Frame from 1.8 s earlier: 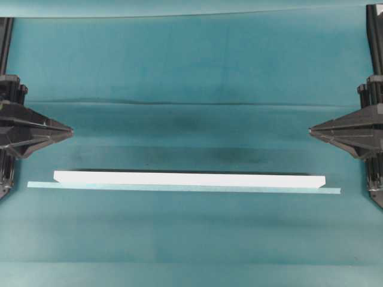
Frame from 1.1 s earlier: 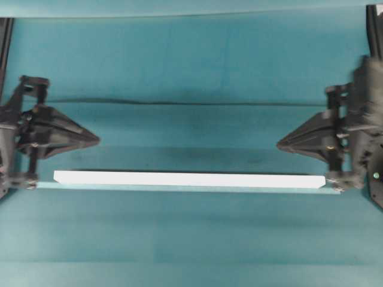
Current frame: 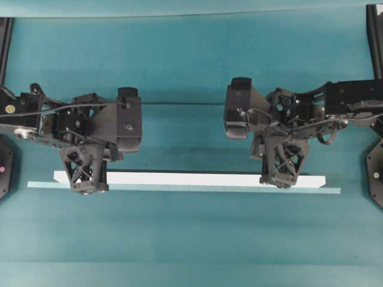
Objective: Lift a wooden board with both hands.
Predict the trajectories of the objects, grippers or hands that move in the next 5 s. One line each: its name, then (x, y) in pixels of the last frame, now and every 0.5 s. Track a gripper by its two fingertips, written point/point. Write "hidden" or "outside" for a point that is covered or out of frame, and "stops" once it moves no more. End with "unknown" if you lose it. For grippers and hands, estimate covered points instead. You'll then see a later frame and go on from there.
long white wooden board: (190, 179) (190, 179) (190, 179) (190, 179) (190, 179) (190, 179) (190, 179) (190, 178) (190, 179) (190, 174) (188, 164)
robot's left gripper: (125, 156)/(125, 156) (127, 143)/(126, 167) (137, 141)/(135, 183) (136, 154)/(134, 194) (136, 158)/(134, 196) (135, 154)/(135, 192) (131, 156)/(131, 193) (132, 174)/(132, 181) (132, 174)/(132, 181) (129, 171)/(130, 178) (123, 157)/(124, 165)
robot's right gripper: (250, 155)/(251, 153) (252, 179)/(251, 141) (249, 183)/(248, 141) (246, 186)/(246, 146) (246, 197)/(245, 158) (246, 198)/(245, 161) (245, 197)/(244, 161) (247, 186)/(247, 177) (247, 187)/(247, 178) (250, 183)/(251, 173) (254, 170)/(255, 159)

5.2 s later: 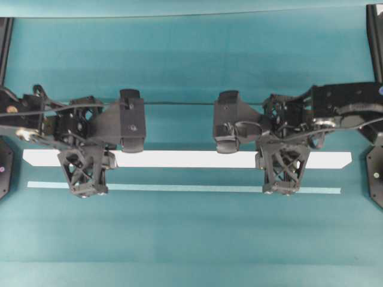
long white wooden board: (187, 159) (189, 148) (190, 128) (190, 116) (191, 115) (192, 116) (195, 139) (193, 151) (193, 160) (190, 168) (189, 174)
robot's left gripper: (122, 153)/(122, 161) (118, 141)/(119, 150) (115, 123)/(117, 133) (113, 110)/(114, 121) (113, 109)/(114, 120) (114, 109)/(115, 120) (119, 133)/(120, 142) (125, 144)/(126, 153) (127, 155)/(128, 163) (127, 161)/(128, 169) (128, 170)/(129, 177)
robot's right gripper: (256, 167)/(256, 156) (262, 157)/(262, 145) (278, 135)/(278, 122) (279, 125)/(280, 110) (279, 125)/(280, 110) (279, 126)/(280, 111) (268, 146)/(269, 133) (261, 159)/(262, 147) (255, 166)/(256, 156) (250, 177)/(250, 167) (249, 181)/(249, 171)

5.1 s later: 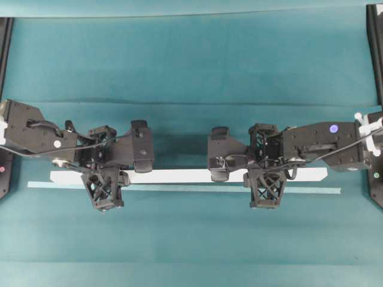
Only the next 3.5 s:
robot's left gripper: (127, 171)/(128, 178) (129, 172)/(130, 179) (128, 173)/(130, 180) (131, 173)/(132, 180) (130, 173)/(131, 180) (129, 158)/(131, 195) (132, 150)/(133, 190) (124, 131)/(124, 176)
robot's right gripper: (248, 182)/(248, 172) (249, 186)/(249, 177) (248, 187)/(248, 178) (248, 188)/(248, 178) (247, 190)/(247, 176) (247, 206)/(249, 170) (241, 188)/(244, 150) (251, 162)/(255, 118)

